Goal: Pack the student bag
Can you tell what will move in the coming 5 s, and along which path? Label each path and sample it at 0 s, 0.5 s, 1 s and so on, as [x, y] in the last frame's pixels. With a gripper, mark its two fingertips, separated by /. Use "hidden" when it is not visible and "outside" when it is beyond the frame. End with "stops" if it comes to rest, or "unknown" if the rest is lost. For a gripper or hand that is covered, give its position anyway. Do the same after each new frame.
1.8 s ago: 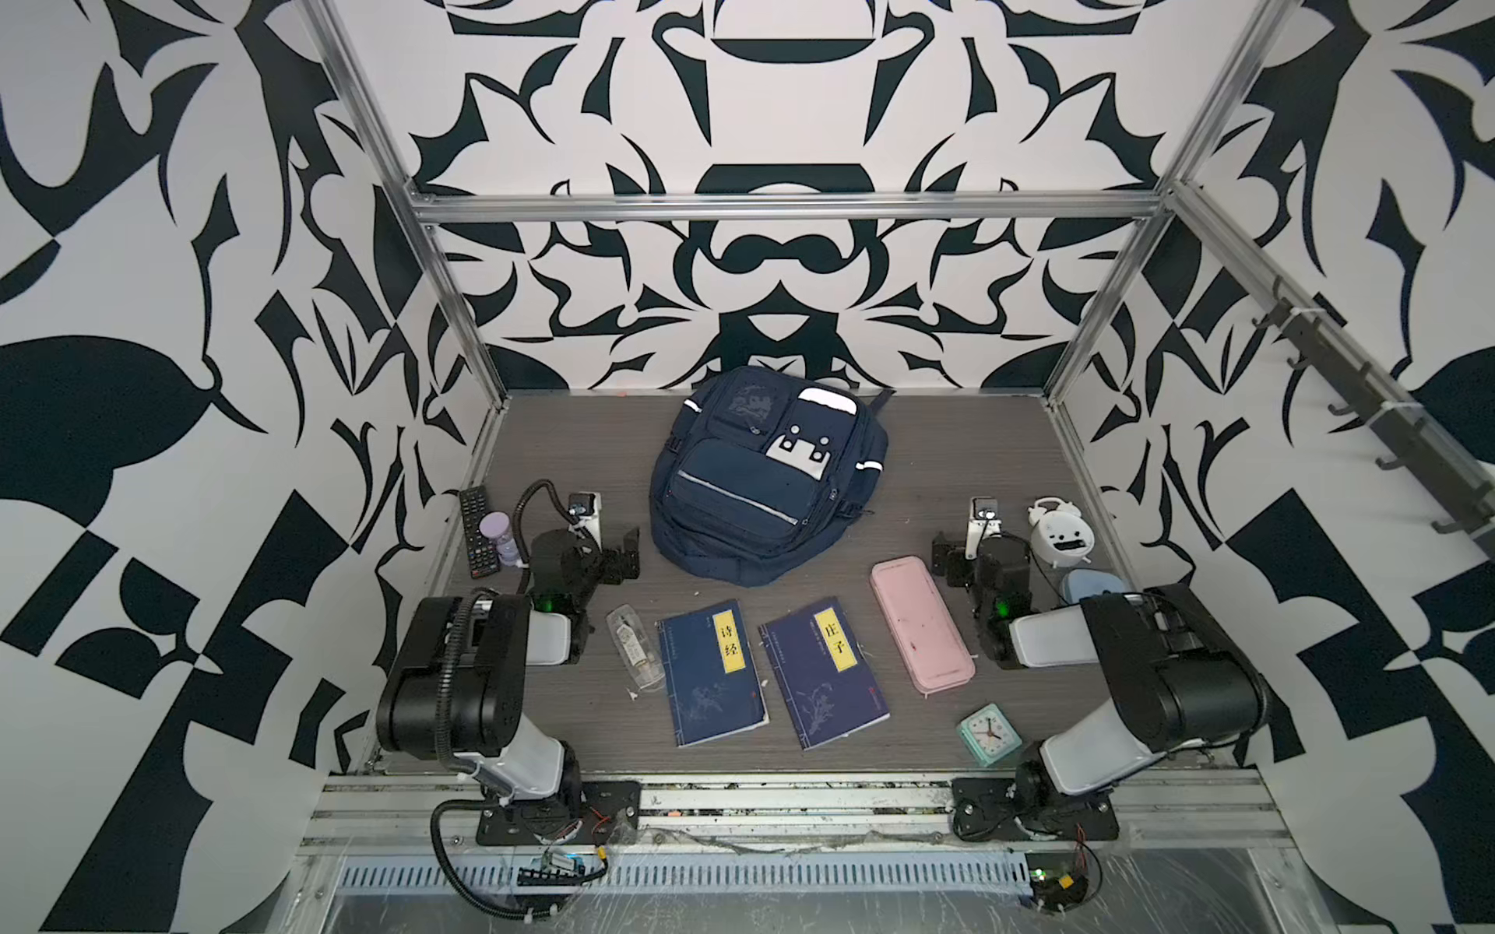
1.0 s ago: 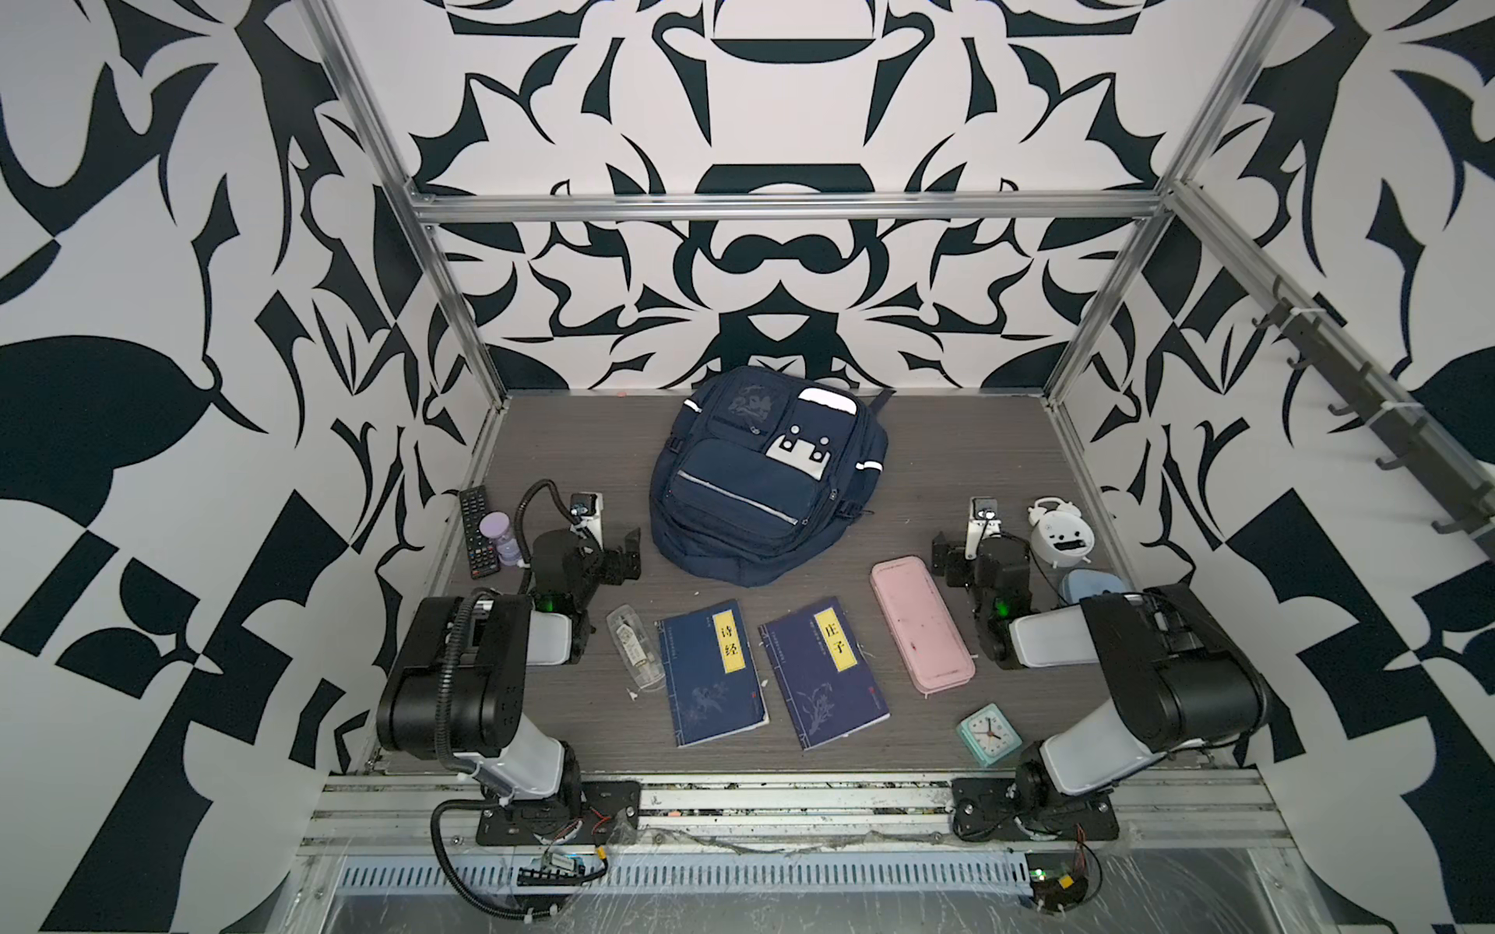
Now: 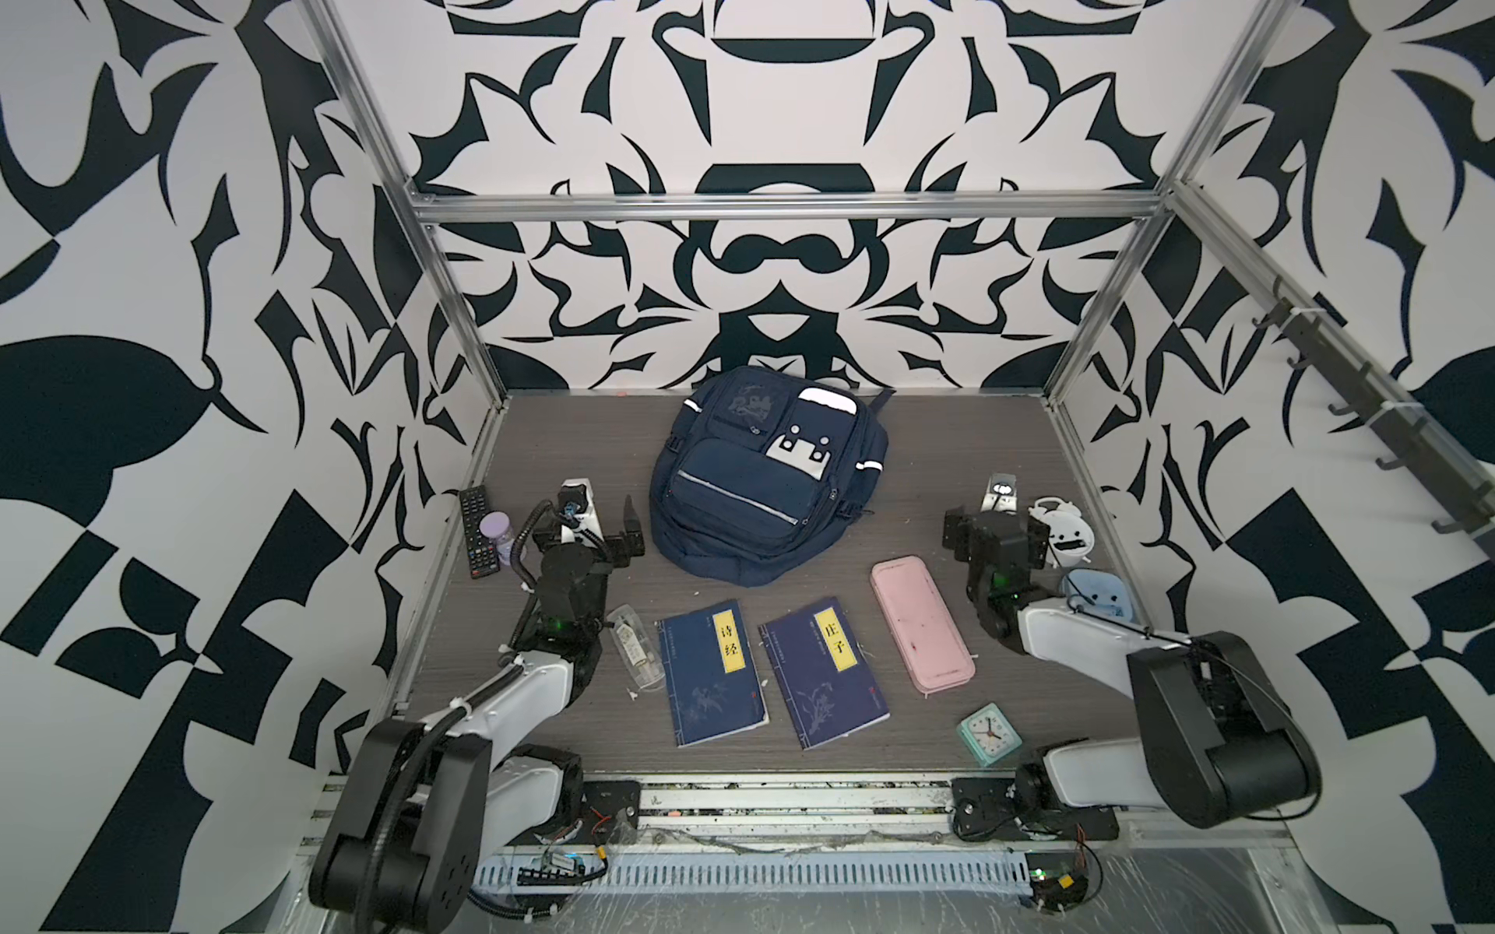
left gripper: [563, 497]/[628, 497] [662, 475]/[709, 492] [745, 472]/[777, 497] [786, 498]/[808, 524] [773, 508]/[791, 531] [755, 511]/[770, 531] [750, 511]/[760, 524] [746, 504]/[752, 512] [740, 497]/[745, 504] stops
right gripper: [953, 511]/[1012, 509] [909, 519]/[947, 505] [876, 529]/[897, 507] [867, 540]/[876, 515] [861, 551]/[865, 525] [851, 560]/[853, 534] [829, 556]/[835, 531] stops

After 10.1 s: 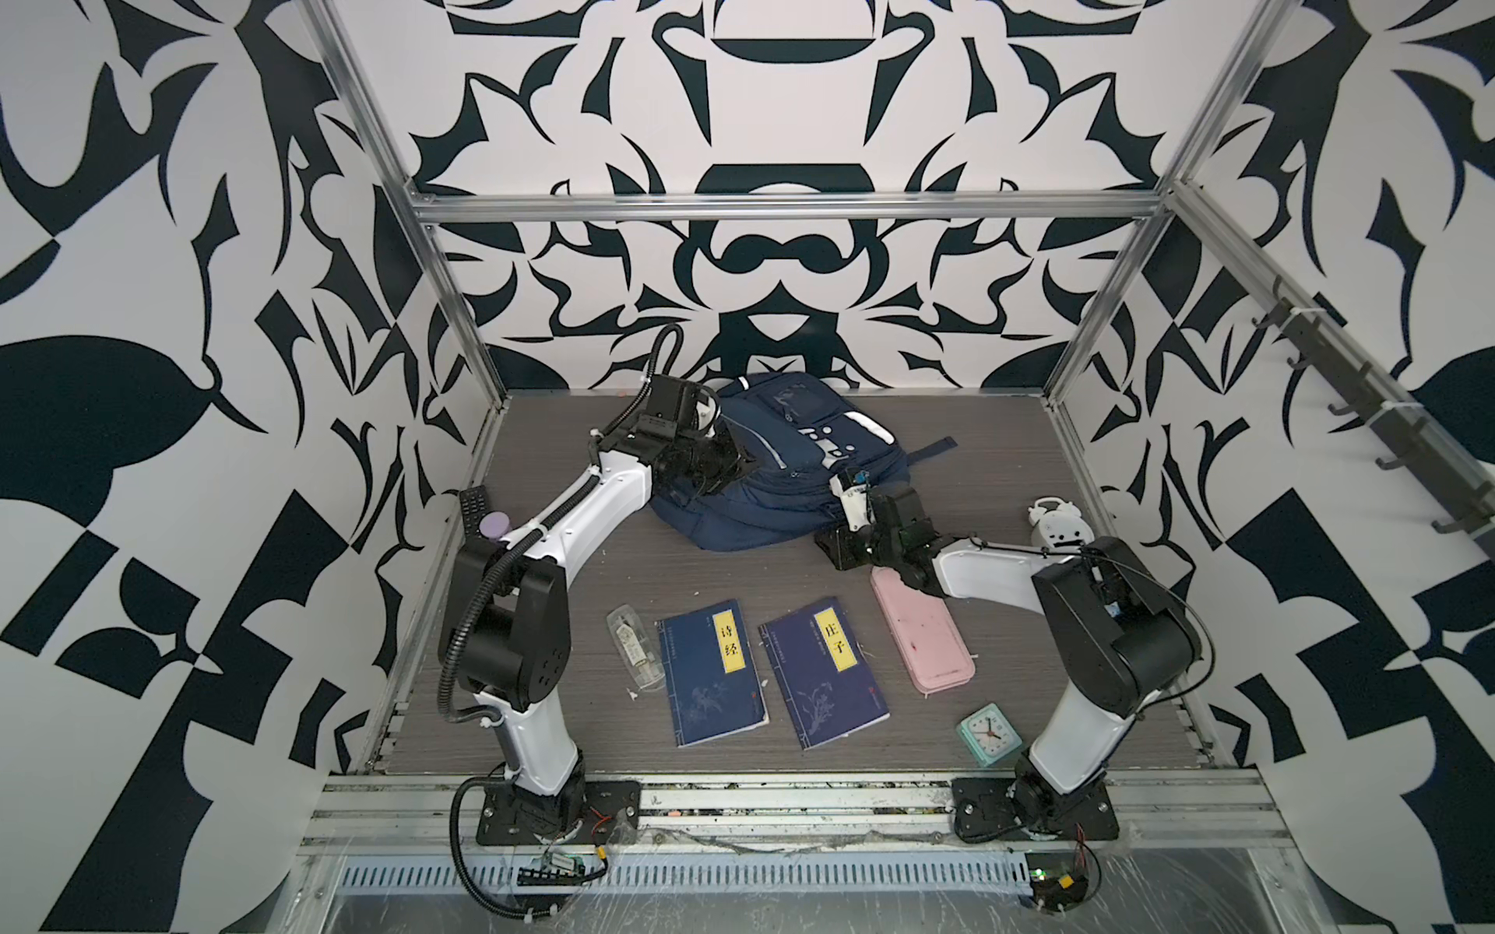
right gripper: [815, 539]/[822, 530] [815, 542]/[822, 532] [818, 539]/[825, 530] [810, 548]/[817, 537] [816, 545]/[823, 535] [823, 542]/[830, 533] [818, 543]/[825, 534] [811, 543]/[818, 533] [811, 545]/[818, 535] [815, 551]/[822, 539] [784, 546]/[791, 537]

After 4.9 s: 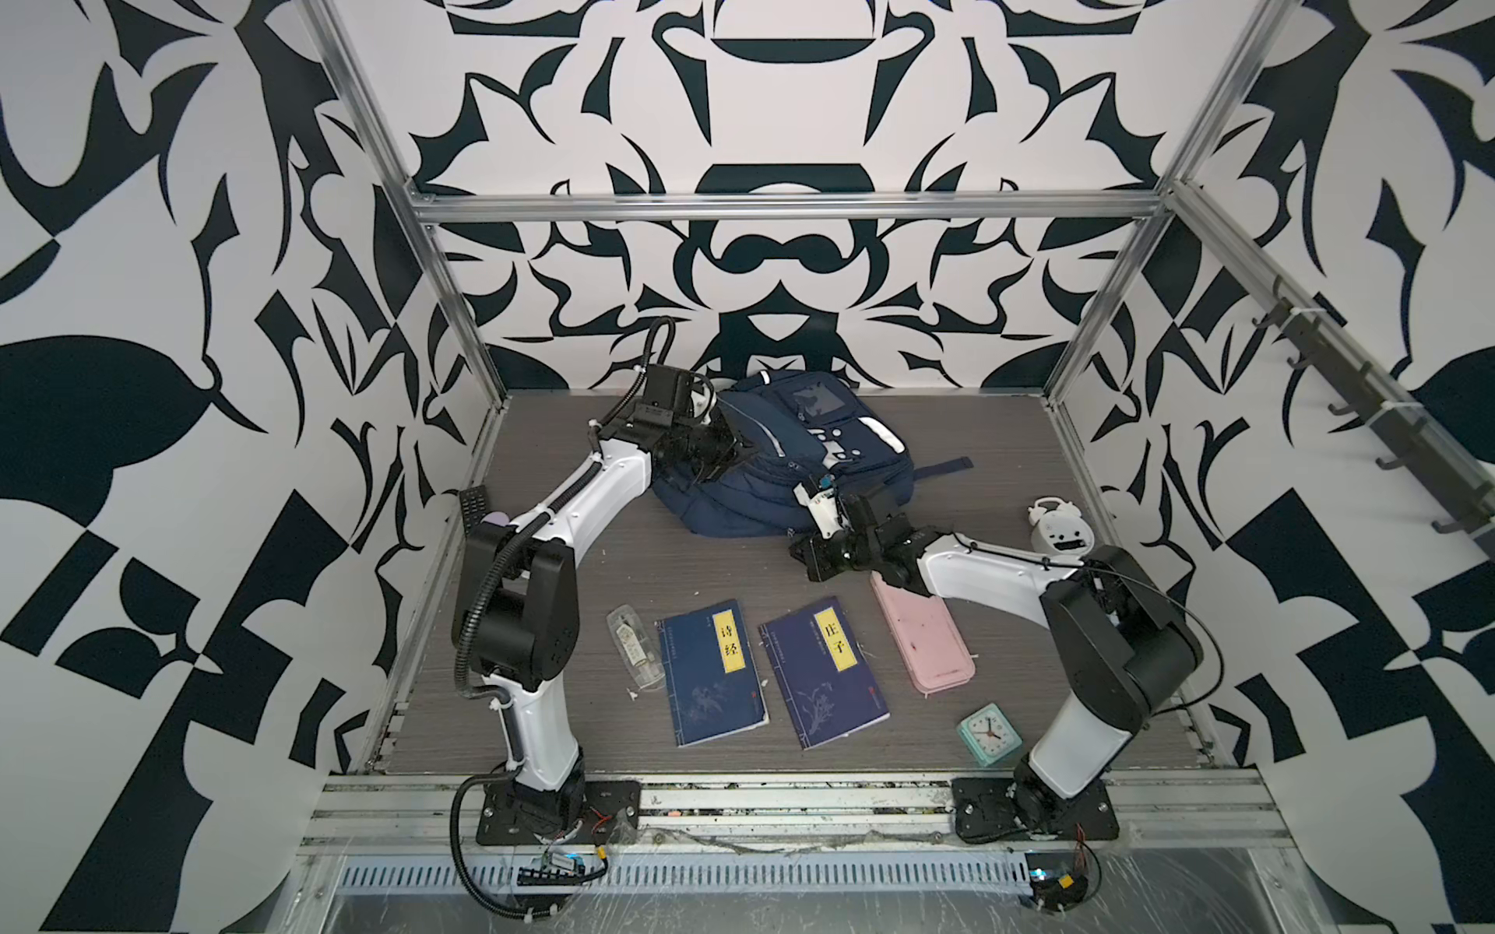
navy blue backpack: [782, 455] [787, 458] [794, 462] [807, 464] [818, 465] [809, 464] [776, 462] stops
left gripper: [736, 448]/[740, 455] [745, 460]/[750, 467] [750, 462]/[755, 469] [738, 460]/[742, 468] [728, 460]/[729, 470] [716, 470]/[714, 481] [686, 468]/[686, 477] [694, 452]/[694, 461] [694, 446]/[694, 455] [691, 452]/[691, 461] [681, 478]/[682, 487]
right gripper: [792, 549]/[799, 539] [755, 537]/[762, 528] [771, 542]/[778, 532] [802, 546]/[808, 536] [826, 548]/[831, 539] [823, 543]/[827, 533] [808, 530]/[812, 520] [769, 537]/[773, 527] [728, 533]/[733, 524] [723, 524]/[728, 515] [763, 519]/[767, 510]

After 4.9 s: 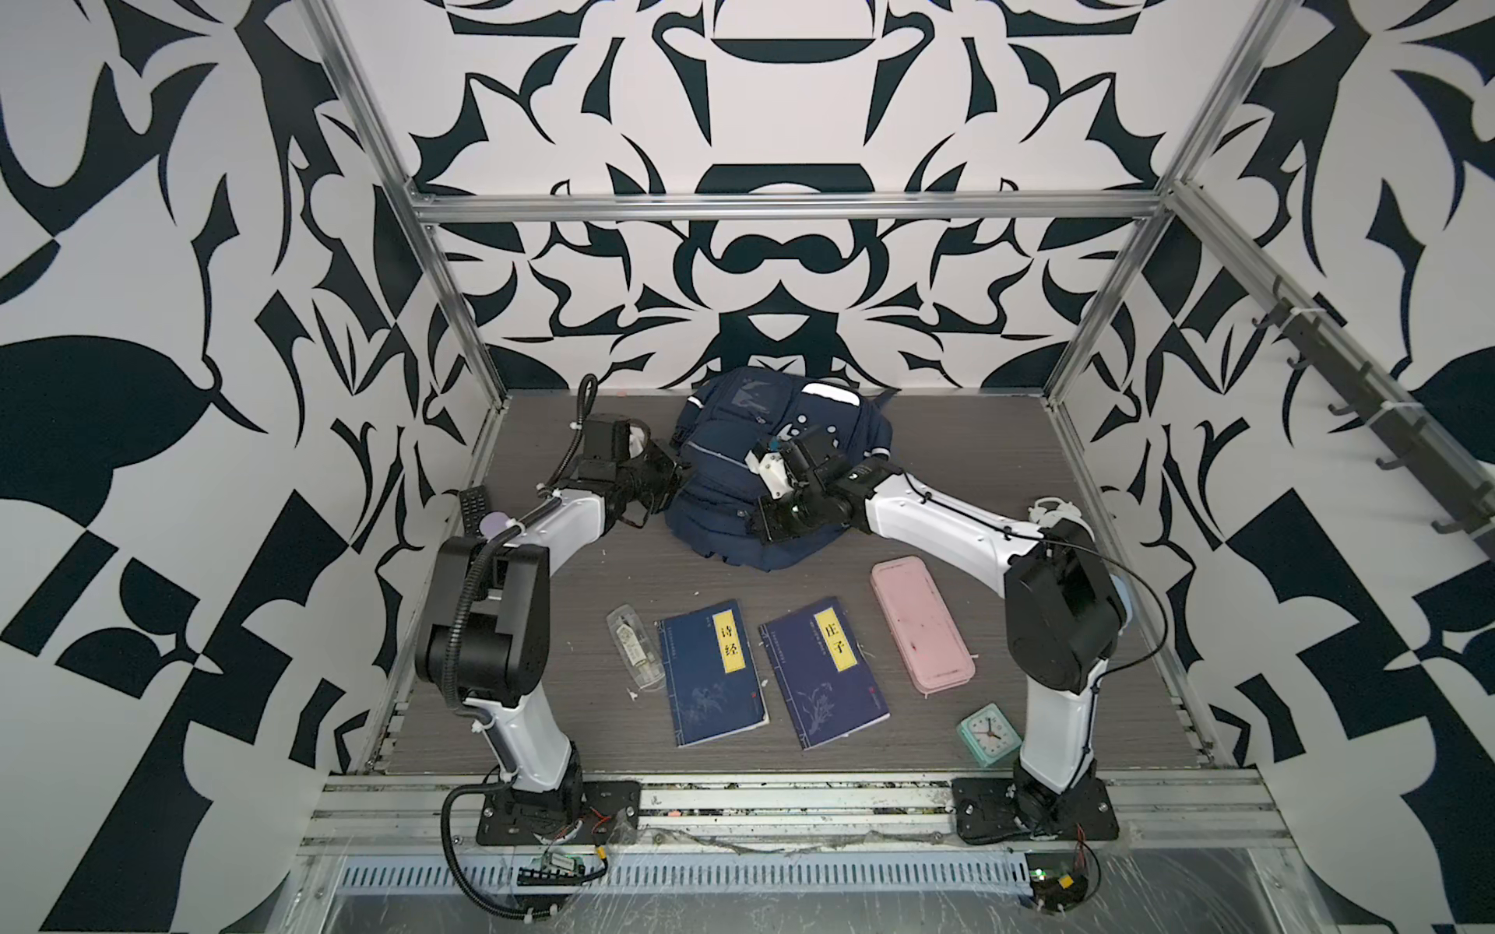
navy blue backpack: [776, 465] [742, 460] [732, 458] [743, 458] [756, 458] [771, 460] [772, 460] [772, 460] [772, 459] [750, 455] [747, 455]
left gripper: [680, 476]/[680, 486] [688, 483]/[691, 492] [695, 480]/[699, 490] [701, 470]/[704, 480] [705, 457]/[707, 466] [710, 435]/[708, 446] [732, 441]/[726, 456] [749, 449]/[740, 465] [732, 459]/[724, 473] [709, 455]/[707, 467] [708, 460]/[706, 470]
right gripper: [757, 521]/[762, 511] [786, 514]/[790, 505] [791, 515]/[796, 506] [776, 522]/[781, 513] [778, 526]/[783, 517] [835, 518]/[839, 509] [836, 518]/[841, 509] [837, 518]/[841, 509] [832, 518]/[837, 509] [795, 529]/[800, 520] [773, 538]/[778, 529]

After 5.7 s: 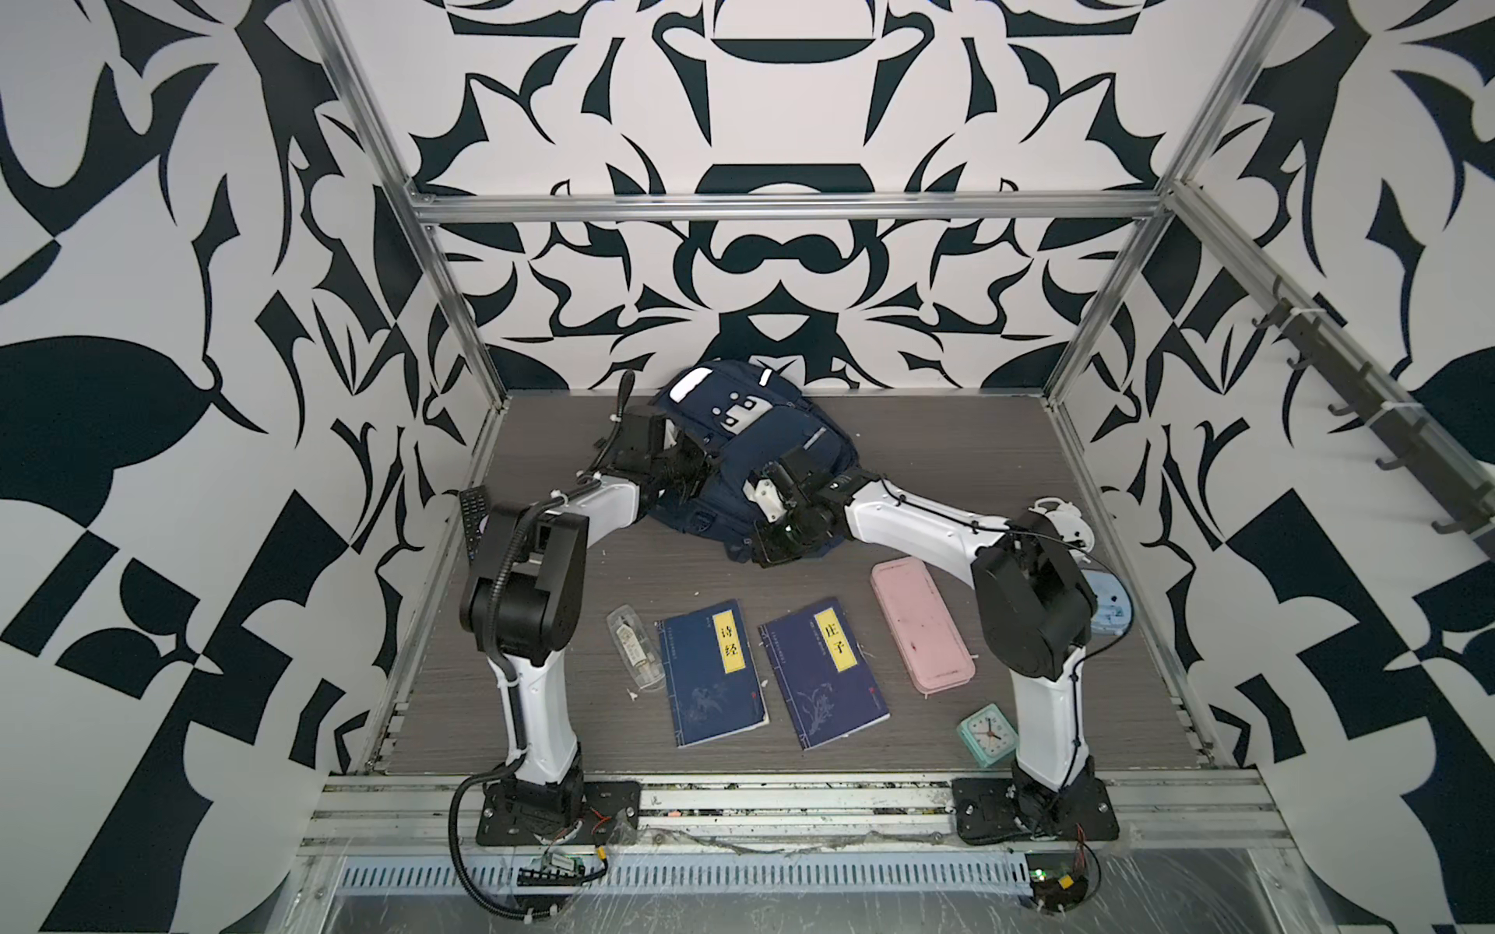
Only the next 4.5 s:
left gripper: [703, 467]/[703, 476] [701, 471]/[703, 480] [701, 474]/[703, 483] [707, 474]/[710, 483] [713, 474]/[715, 483] [720, 477]/[722, 486] [726, 482]/[729, 491] [723, 479]/[726, 494] [736, 478]/[740, 501] [786, 575]/[770, 598]
right gripper: [752, 549]/[757, 539] [776, 547]/[781, 538] [749, 554]/[754, 545] [724, 554]/[728, 545] [720, 555]/[725, 545] [735, 557]/[740, 547] [764, 553]/[769, 544] [815, 549]/[820, 538] [831, 599]/[836, 582] [847, 640]/[849, 620]

